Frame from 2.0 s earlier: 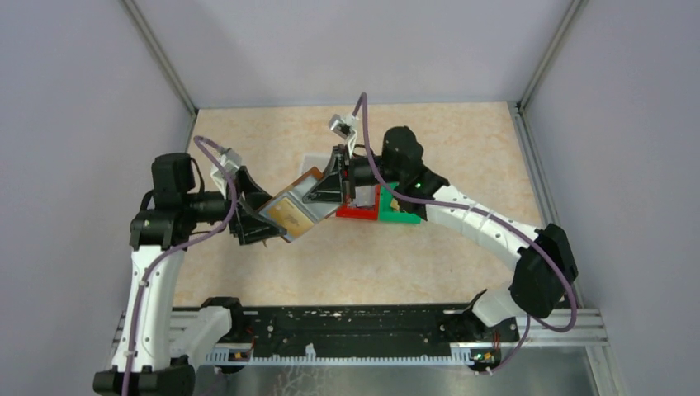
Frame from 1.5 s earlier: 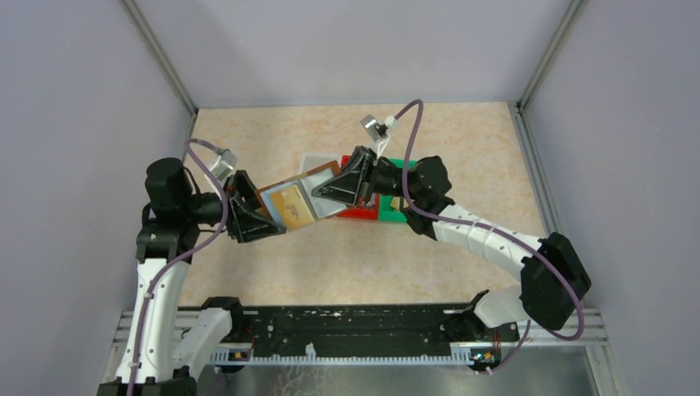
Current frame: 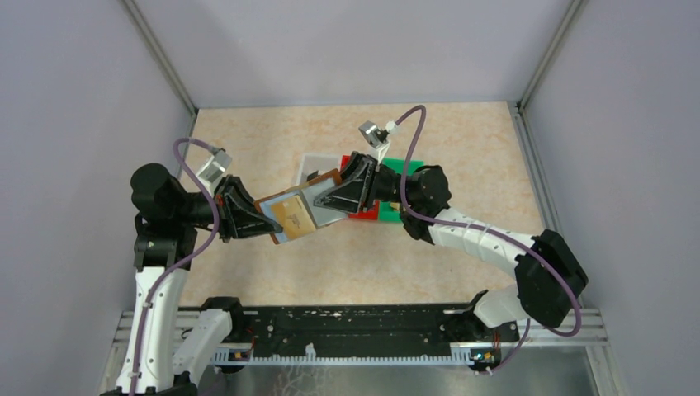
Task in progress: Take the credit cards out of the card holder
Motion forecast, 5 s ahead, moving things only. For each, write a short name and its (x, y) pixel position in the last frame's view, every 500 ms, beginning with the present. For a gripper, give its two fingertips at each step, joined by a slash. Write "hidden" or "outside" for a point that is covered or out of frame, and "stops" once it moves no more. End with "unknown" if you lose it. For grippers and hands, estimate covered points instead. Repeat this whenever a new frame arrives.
brown card holder: (303, 206) (305, 201) (304, 198) (303, 197) (303, 197) (299, 196) (298, 197) (301, 199) (304, 198) (304, 195) (303, 190)
gold credit card: (293, 217) (294, 210) (295, 207) (295, 207) (294, 208) (292, 205) (292, 205) (294, 209) (295, 207) (297, 204) (295, 199)
robot's left gripper: (283, 226)/(282, 228) (284, 220)/(284, 222) (285, 218)/(285, 219) (285, 218)/(285, 219) (285, 216)/(285, 218) (285, 216)/(285, 217) (285, 217)/(285, 218) (285, 217)/(285, 218) (286, 212)/(286, 213) stops
robot's right gripper: (314, 201)/(312, 197) (345, 165)/(345, 154) (312, 198)/(313, 188) (307, 206)/(307, 199) (306, 203)/(306, 201) (301, 201)/(302, 197) (298, 196)/(298, 196) (302, 201)/(302, 201) (307, 205)/(307, 205) (314, 206)/(314, 206) (312, 211)/(314, 201)

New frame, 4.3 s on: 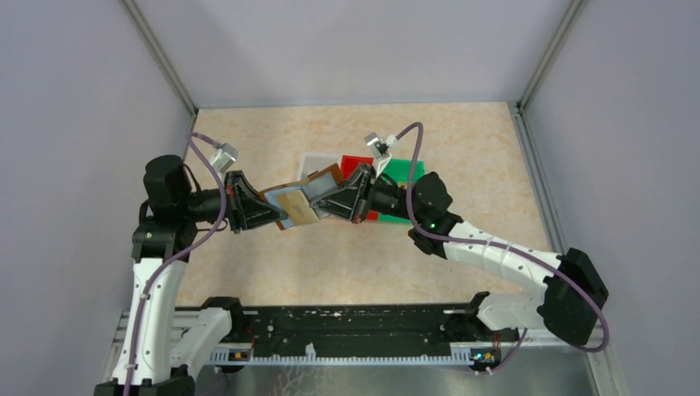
robot's right gripper: (311, 204)/(311, 204) (313, 213)/(315, 205) (308, 203)/(309, 193) (303, 207)/(304, 200) (313, 194)/(314, 186) (306, 197)/(307, 192) (304, 197)/(304, 193) (305, 199)/(304, 196) (299, 196)/(300, 193) (300, 202)/(304, 194) (298, 203)/(298, 202)

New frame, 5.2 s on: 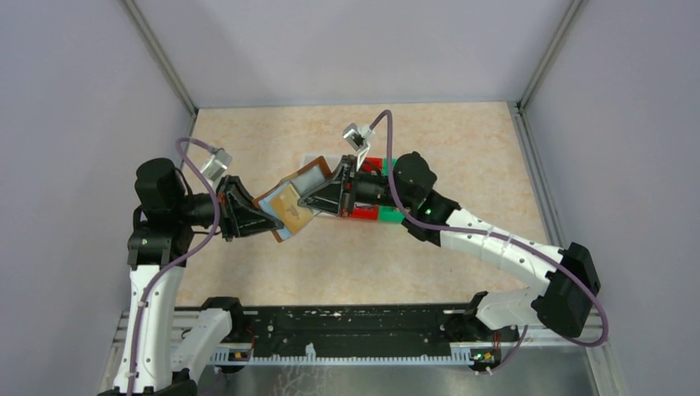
gold credit card: (291, 209) (294, 213) (300, 216) (304, 213) (301, 209) (306, 209) (342, 193) (392, 175) (403, 191) (404, 196) (405, 197)
robot's right gripper: (298, 202)/(298, 202) (307, 211)/(307, 211) (313, 214)/(313, 214) (315, 215)/(315, 215) (309, 221)/(308, 213) (311, 213)/(311, 213) (352, 188)/(352, 188) (398, 175)/(398, 175) (403, 195)/(403, 195) (406, 191)/(409, 192) (396, 150)/(417, 152)

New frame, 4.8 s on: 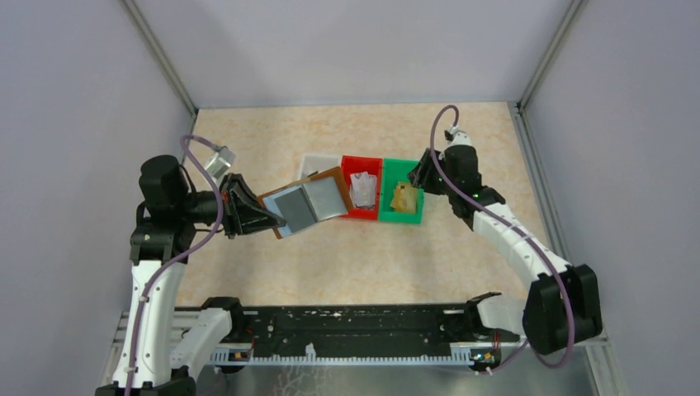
brown card holder: (306, 202) (306, 202) (307, 202) (307, 200) (307, 199) (307, 200) (301, 206) (297, 213) (292, 199) stops
robot's left gripper: (285, 220)/(285, 221) (285, 221)/(285, 222) (285, 221)/(285, 222) (286, 213)/(286, 215) (286, 216)/(286, 217) (286, 215)/(286, 216) (285, 206)/(285, 211) (285, 211)/(285, 213) (279, 197)/(279, 197) (282, 205)/(282, 206) (282, 201)/(286, 227)
robot's right gripper: (408, 175)/(420, 177) (359, 162)/(372, 149) (326, 213)/(327, 193) (314, 202)/(314, 202) (317, 203)/(317, 203) (315, 205)/(315, 205) (308, 215)/(308, 215) (296, 223)/(297, 220) (301, 225)/(309, 207) (308, 219)/(310, 216) (317, 210)/(317, 210)

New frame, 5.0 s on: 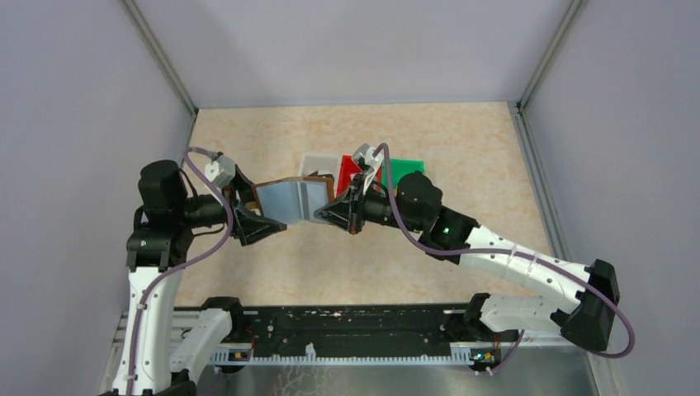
robot's left gripper: (282, 200)/(286, 226) (285, 207)/(286, 213) (285, 208)/(285, 209) (283, 209)/(284, 210) (284, 209)/(284, 210) (280, 199)/(280, 201) stops
robot's right gripper: (316, 212)/(316, 212) (313, 217)/(313, 217) (315, 217)/(316, 214) (314, 219)/(317, 211) (311, 226)/(321, 202) (290, 238)/(310, 207) (282, 226)/(312, 195) (279, 223)/(312, 193) (276, 227)/(308, 197) (277, 228)/(308, 200) (275, 226)/(303, 201)

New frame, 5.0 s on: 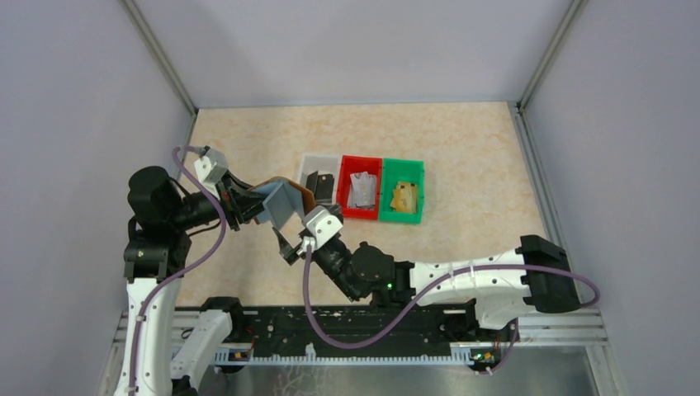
brown card holder: (282, 201) (282, 200) (285, 195) (287, 193) (289, 200) (292, 206) (292, 213) (292, 224) stops
robot's left gripper: (278, 197)/(278, 198) (278, 197)/(278, 198) (277, 194)/(278, 195) (277, 194)/(278, 195) (279, 199)/(279, 200) (282, 210)/(282, 211) (282, 217)/(282, 218) (282, 225)/(281, 226) (284, 212)/(283, 220) stops
robot's right gripper: (275, 226)/(303, 202) (279, 221)/(306, 201) (290, 214)/(312, 201) (307, 206)/(325, 198) (308, 205)/(328, 194) (315, 200)/(332, 186) (309, 209)/(317, 198) (305, 226)/(305, 225) stops

